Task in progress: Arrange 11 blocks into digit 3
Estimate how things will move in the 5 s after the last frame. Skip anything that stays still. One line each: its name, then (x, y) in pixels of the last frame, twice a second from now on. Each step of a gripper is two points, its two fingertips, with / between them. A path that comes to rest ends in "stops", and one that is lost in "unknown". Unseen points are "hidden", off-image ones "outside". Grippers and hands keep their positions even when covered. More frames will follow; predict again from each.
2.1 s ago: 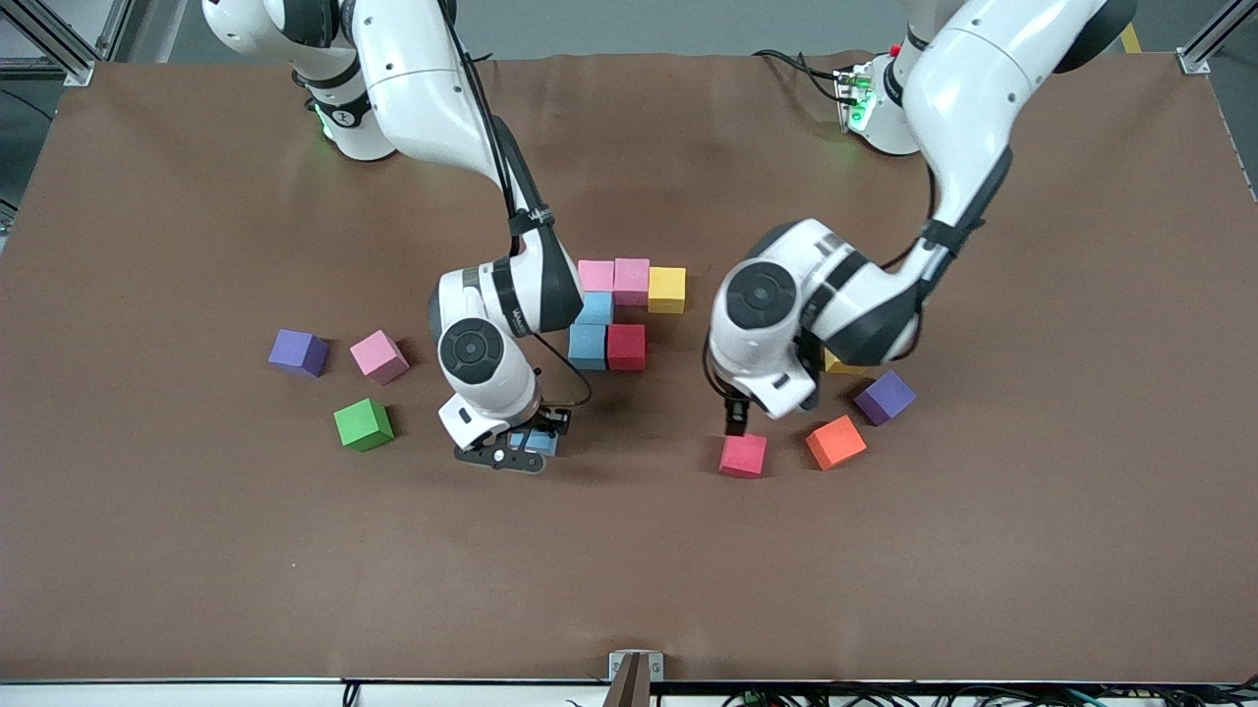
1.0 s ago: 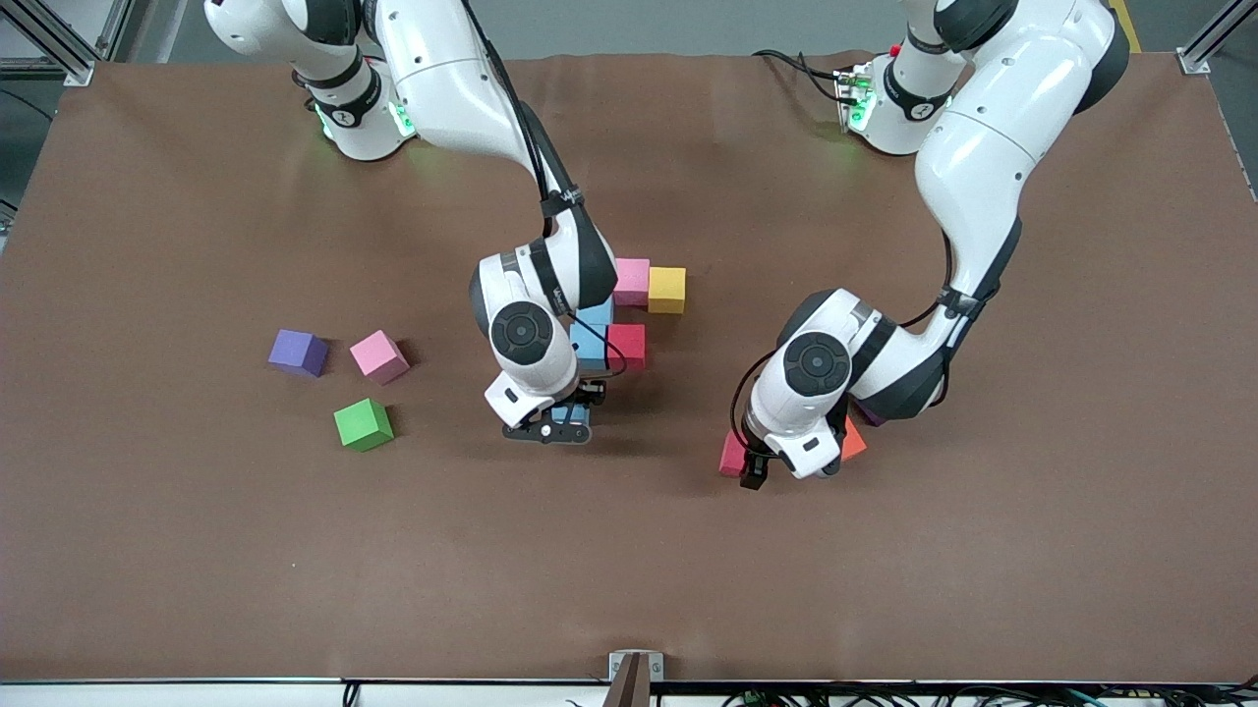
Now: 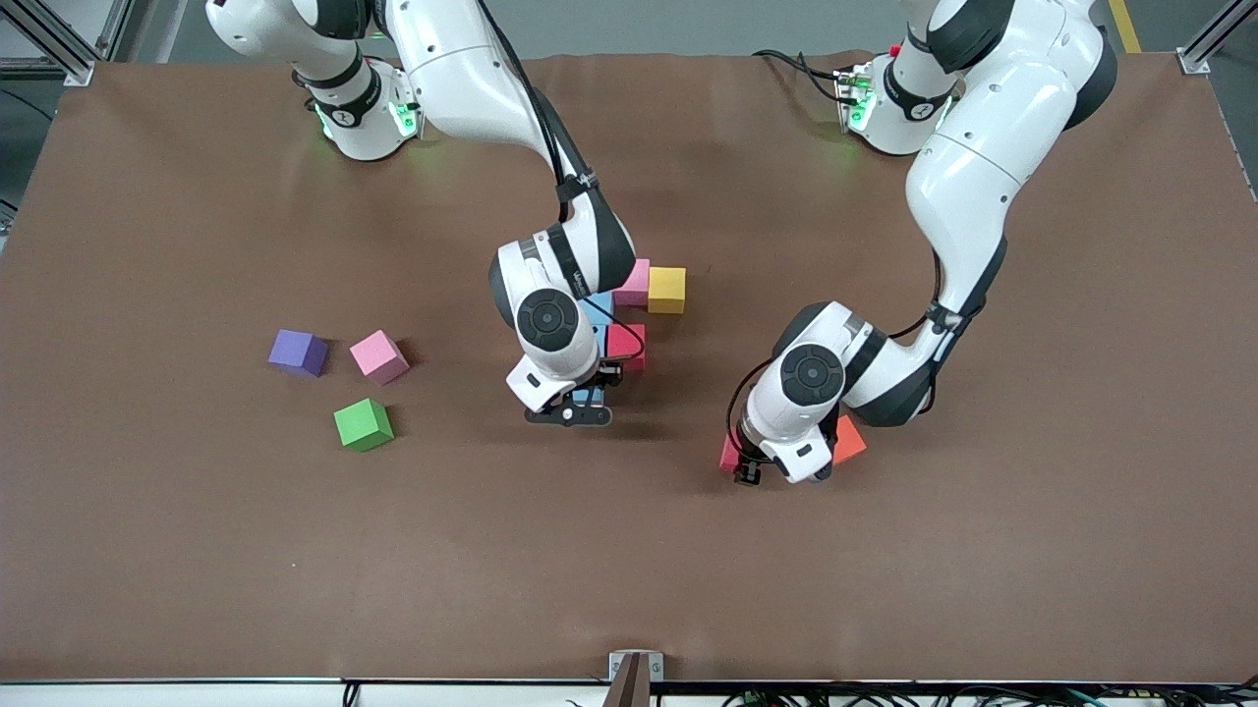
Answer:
red block: (741, 454) (726, 437) (692, 395) (673, 366) (667, 358) stops
robot's left gripper: (740, 473)/(746, 436) (735, 460)/(736, 427) (690, 410)/(690, 378) (672, 378)/(673, 347) (670, 367)/(671, 336) (666, 370)/(666, 339) (662, 369)/(663, 338) (664, 371)/(665, 341) (664, 374)/(665, 340) (663, 380)/(664, 332) (677, 376)/(678, 326)

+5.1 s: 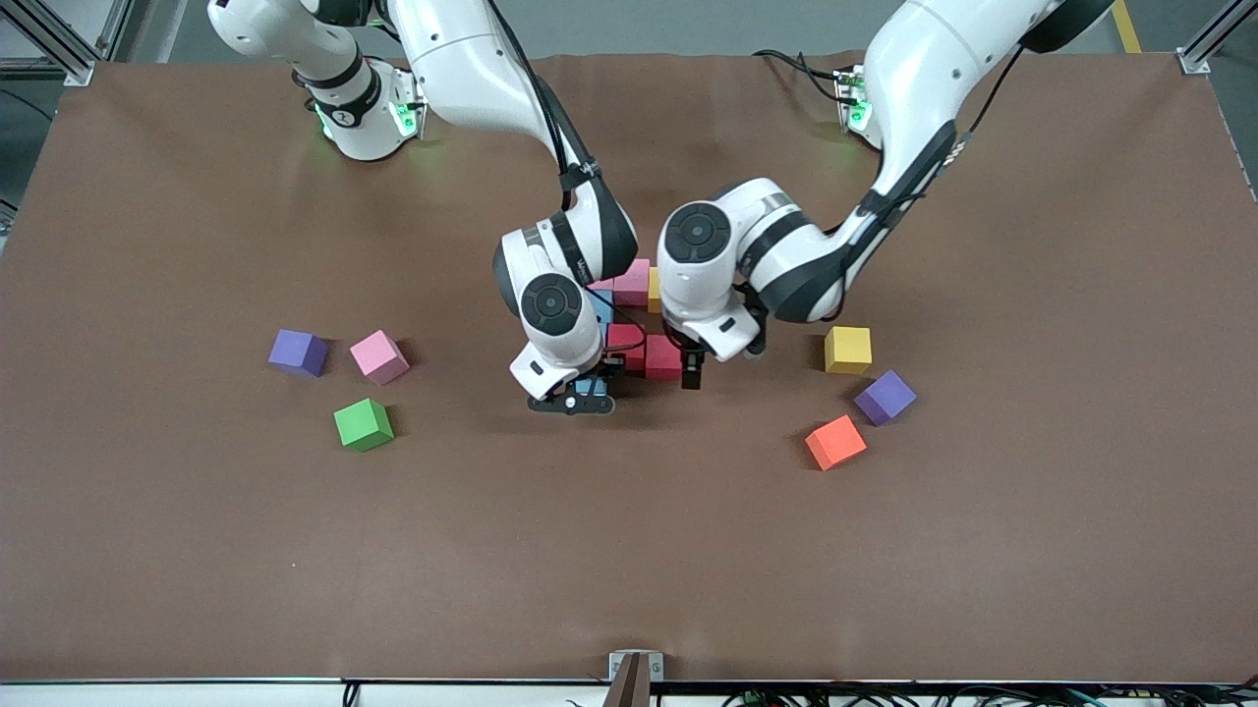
robot's left gripper: (692, 380)/(694, 328) (777, 423)/(788, 369) (846, 452)/(872, 402) (838, 453)/(877, 417) (821, 460)/(860, 426) (822, 459)/(862, 428) (821, 458)/(860, 427) (826, 455)/(853, 434) (839, 464)/(864, 442) (843, 467)/(868, 445) (847, 469)/(873, 447)
robot's right gripper: (572, 376)/(604, 376) (572, 375)/(604, 376) (559, 370)/(607, 372) (558, 372)/(610, 373) (526, 378)/(581, 384) (447, 374)/(506, 390) (384, 390)/(442, 413) (319, 405)/(374, 432) (287, 407)/(339, 437) (266, 417)/(315, 449) (276, 401)/(312, 441)

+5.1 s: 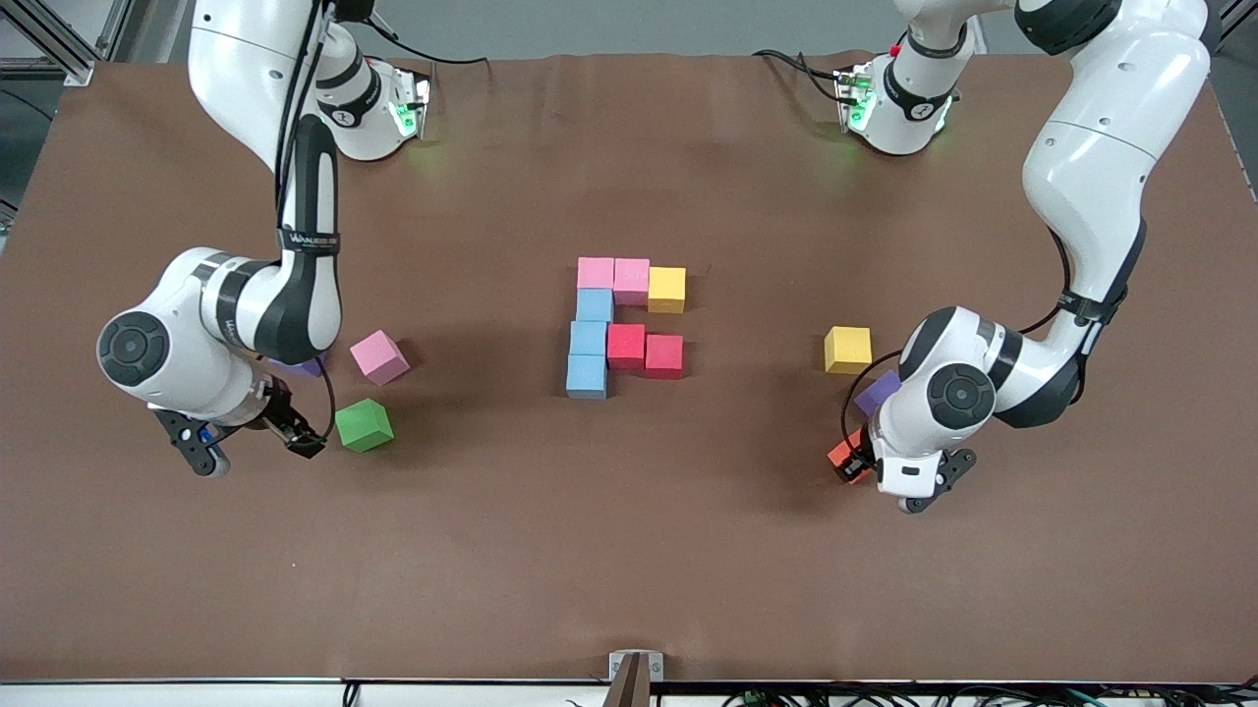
green block: (364, 424) (364, 424) (364, 424) (365, 422) (378, 422) (416, 426) (460, 430) (504, 423) (534, 425) (558, 428) (575, 427)
robot's right gripper: (287, 399)/(318, 442) (324, 402)/(344, 447) (349, 402)/(367, 447) (349, 401)/(366, 444) (355, 411)/(367, 437) (400, 416)/(420, 439) (444, 424)/(476, 433) (493, 416)/(528, 413) (514, 425)/(548, 421) (542, 428)/(575, 425) (555, 427)/(588, 424)

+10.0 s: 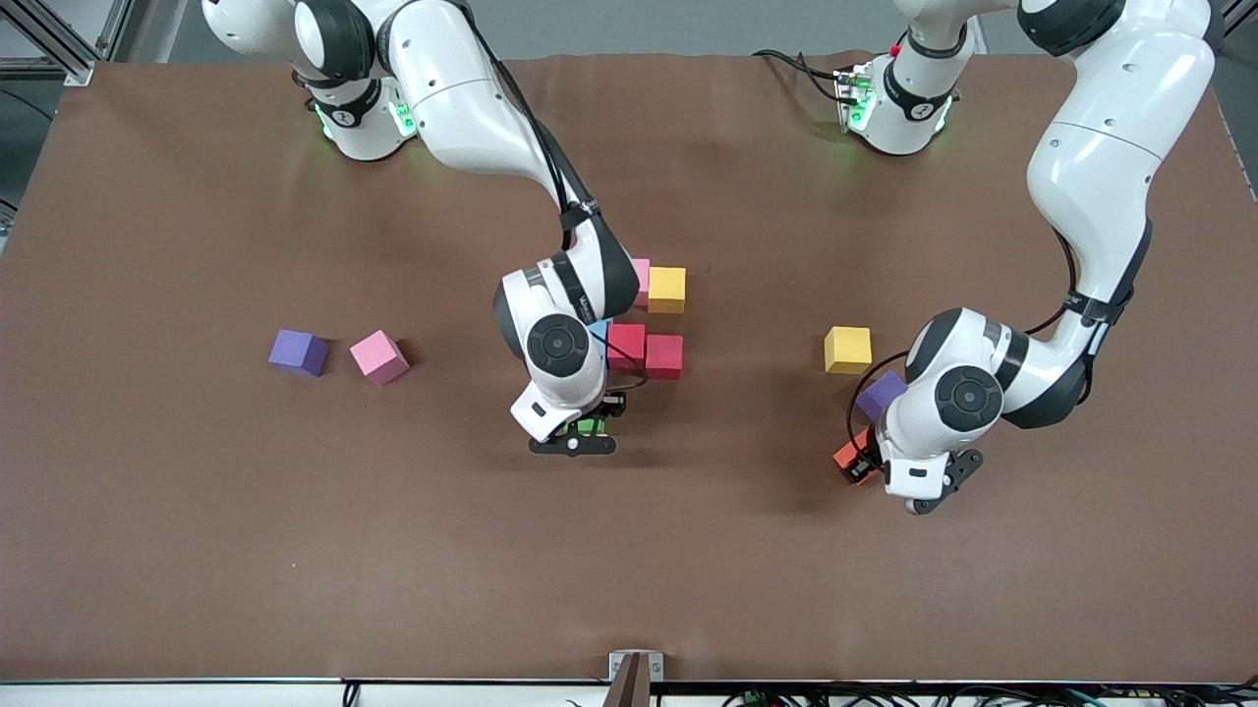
orange block: (861, 456) (861, 456) (861, 456) (860, 452) (857, 446) (854, 445) (853, 444) (851, 449) (833, 458) (793, 456) (741, 447)
robot's left gripper: (854, 470)/(878, 448) (854, 470)/(878, 448) (854, 470)/(878, 448) (855, 464)/(880, 441) (846, 458)/(870, 435) (849, 460)/(872, 436) (848, 460)/(869, 434) (854, 466)/(864, 433) (845, 486)/(844, 451) (795, 470)/(791, 436) (743, 465)/(740, 432)
robot's right gripper: (569, 416)/(601, 416) (570, 415)/(602, 415) (570, 415)/(602, 414) (569, 415)/(601, 415) (568, 415)/(600, 416) (568, 415)/(600, 416) (567, 415)/(600, 416) (568, 415)/(599, 416) (555, 414)/(608, 416) (554, 420)/(607, 422) (510, 422)/(568, 429)

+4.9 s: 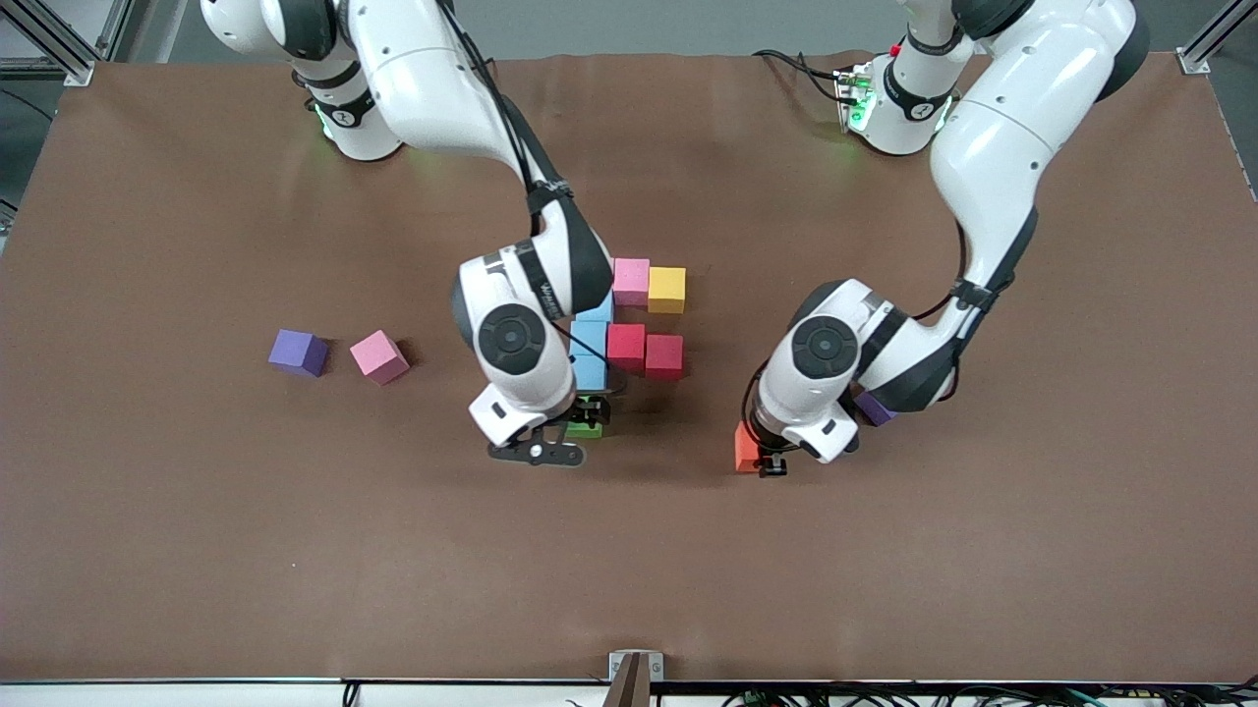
orange block: (755, 450) (705, 442) (670, 435) (647, 425) (632, 421) (625, 425) stops
robot's left gripper: (759, 466)/(755, 432) (703, 459)/(702, 426) (672, 454)/(672, 422) (644, 441)/(644, 409) (632, 437)/(633, 405) (626, 442)/(625, 411) (625, 443)/(624, 412) (629, 450)/(627, 406) (626, 455)/(625, 405) (630, 452)/(631, 401) (651, 438)/(655, 386)
robot's right gripper: (533, 419)/(590, 423) (426, 423)/(488, 431) (284, 423)/(347, 438) (207, 406)/(274, 420) (165, 391)/(234, 407) (142, 379)/(214, 394) (163, 370)/(235, 382) (141, 368)/(210, 379) (127, 355)/(202, 360) (112, 325)/(185, 330) (94, 303)/(167, 310)

